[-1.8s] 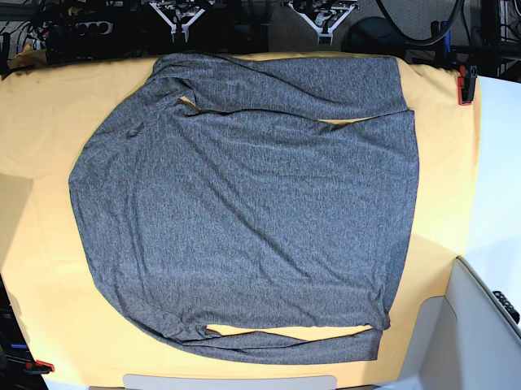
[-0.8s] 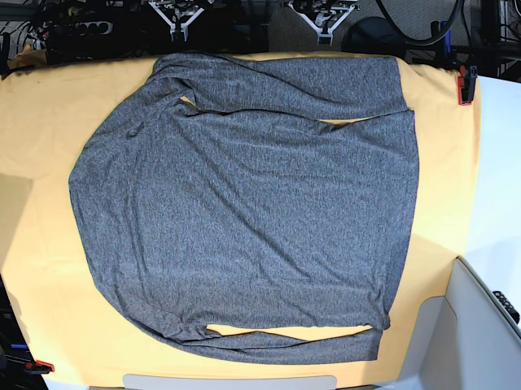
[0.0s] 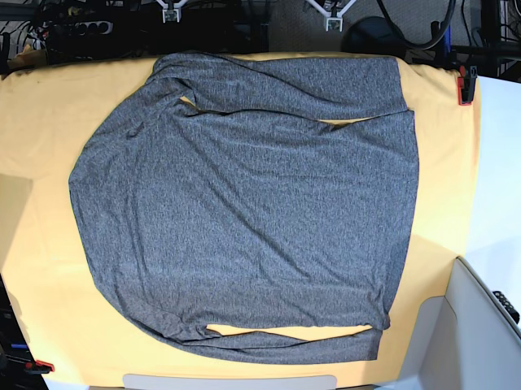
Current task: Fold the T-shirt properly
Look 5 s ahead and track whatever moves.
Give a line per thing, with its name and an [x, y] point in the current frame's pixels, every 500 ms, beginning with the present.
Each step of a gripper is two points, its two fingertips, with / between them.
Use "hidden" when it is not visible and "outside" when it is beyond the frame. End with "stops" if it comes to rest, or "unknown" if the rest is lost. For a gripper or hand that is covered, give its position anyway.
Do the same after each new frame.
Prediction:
robot's left gripper: [323, 8]/[322, 8] outside [343, 27]/[341, 26] [377, 73]/[365, 68] [413, 97]/[399, 92] [414, 99]/[400, 94] [415, 99]/[402, 95] [428, 97]/[413, 93] [443, 78]/[426, 75] [432, 76]/[416, 73] [423, 76]/[408, 71]
robot's right gripper: [178, 0]/[177, 0] [140, 7]/[139, 7] [129, 32]/[128, 33] [139, 58]/[133, 57] [152, 76]/[139, 72] [151, 78]/[141, 72] [166, 80]/[156, 73] [170, 76]/[161, 70] [166, 72]/[164, 70] stops

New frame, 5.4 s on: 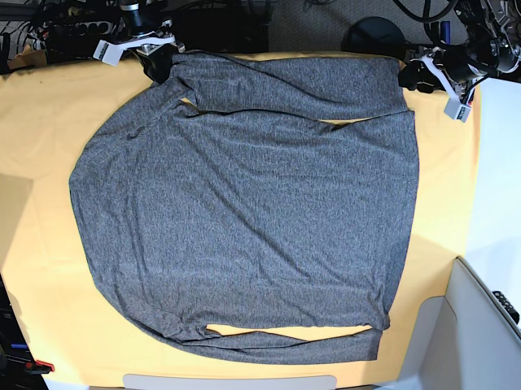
robot's left gripper: [412, 79]/[398, 75] [400, 78]/[386, 73] [393, 78]/[380, 73] [396, 77]/[383, 72] [398, 78]/[386, 73] [388, 78]/[374, 71] [388, 80]/[374, 74] [380, 83]/[367, 78] [372, 75]/[371, 75] [372, 73]/[372, 73] [374, 66]/[373, 66]

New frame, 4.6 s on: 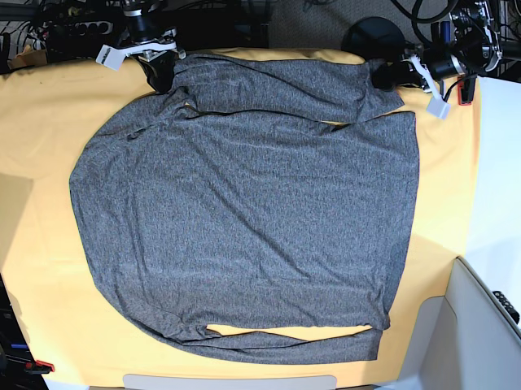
grey long-sleeved T-shirt: [254, 208] [253, 217] [252, 227] [252, 236] stops
robot's left gripper: [373, 72]/[373, 72] [379, 68]/[378, 67] [386, 120]/[385, 119] [395, 148]/[394, 148] [405, 150]/[403, 150] [413, 146]/[402, 144] [413, 144]/[402, 140] [413, 142]/[401, 138] [413, 141]/[401, 136] [417, 141]/[405, 137] [443, 123]/[431, 122]
robot's right gripper: [168, 79]/[167, 78] [167, 67]/[166, 66] [167, 122]/[165, 122] [152, 162]/[150, 162] [154, 159]/[152, 158] [161, 172]/[146, 164] [95, 144]/[88, 130] [105, 145]/[102, 130] [101, 155]/[100, 140] [106, 156]/[105, 151] [121, 161]/[121, 160]

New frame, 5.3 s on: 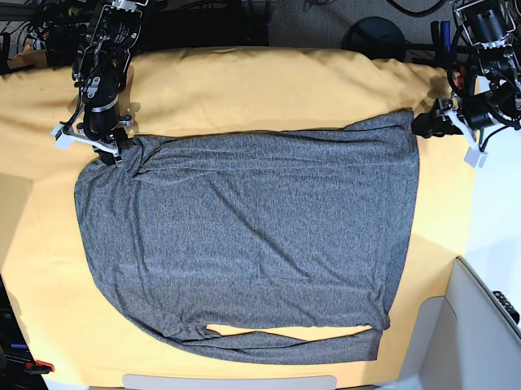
grey long-sleeved T-shirt: [252, 236] [252, 236] [252, 236] [252, 239] [252, 241] [252, 244] [253, 254] [255, 265] [256, 271] stops
robot's left gripper: [425, 125]/[413, 123] [405, 131]/[394, 130] [400, 128]/[395, 127] [393, 129]/[392, 129] [400, 136]/[399, 136] [393, 189]/[392, 189] [394, 221]/[393, 221] [406, 235]/[405, 235] [408, 241]/[407, 241] [411, 228]/[402, 232] [410, 218]/[399, 221]
robot's right gripper: [121, 160]/[121, 160] [121, 159]/[121, 159] [122, 159]/[122, 158] [117, 150]/[117, 149] [104, 154]/[104, 154] [112, 202]/[112, 201] [117, 231]/[117, 230] [109, 227]/[109, 227] [103, 238]/[102, 238] [118, 247]/[110, 229] [88, 235]/[82, 216]

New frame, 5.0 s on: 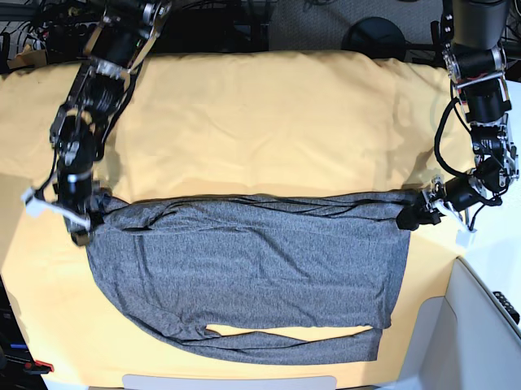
grey long-sleeved T-shirt: [256, 271] [256, 271] [255, 271] [255, 271] [255, 271] [255, 271] [255, 271] [256, 262] [264, 222] [266, 195] [262, 185]
robot's left gripper: [410, 218]/[399, 221] [408, 211]/[397, 213] [407, 197]/[396, 199] [425, 189]/[415, 192] [404, 201]/[395, 206] [406, 206]/[395, 211] [399, 208]/[388, 213] [407, 198]/[406, 198] [441, 142]/[440, 142] [454, 114]/[453, 115] [453, 108]/[452, 108]
robot's right gripper: [88, 235]/[82, 216] [98, 213]/[96, 194] [103, 211]/[103, 210] [102, 210]/[102, 208] [103, 208]/[103, 206] [103, 207]/[102, 206] [103, 208]/[102, 206] [99, 194]/[98, 192] [70, 165]/[70, 164] [72, 125]/[72, 125] [68, 104]/[68, 103]

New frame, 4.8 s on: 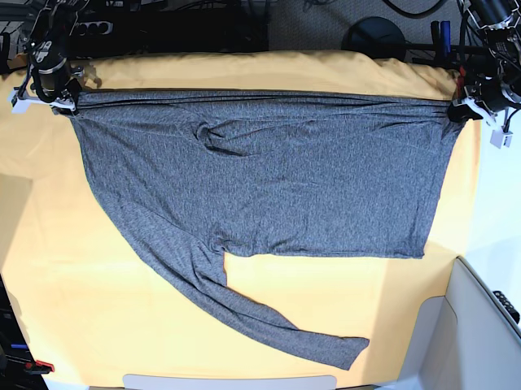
grey long-sleeved T-shirt: [265, 189] [257, 178] [251, 172] stops
robot's left gripper: [454, 113]/[453, 113] [449, 102]/[448, 102] [436, 87]/[435, 86] [436, 85]/[435, 84] [436, 84]/[434, 84] [438, 84]/[431, 83] [440, 84]/[431, 83] [444, 82]/[436, 82] [444, 80]/[436, 79] [452, 80]/[442, 79] [479, 96]/[468, 93]
robot's right gripper: [74, 109]/[74, 108] [64, 93]/[64, 93] [55, 91]/[54, 91] [54, 91]/[54, 90] [55, 89]/[55, 89] [59, 92]/[57, 86] [59, 85]/[57, 80] [63, 87]/[58, 76] [68, 94]/[59, 77] [79, 75]/[68, 55] [75, 83]/[62, 64]

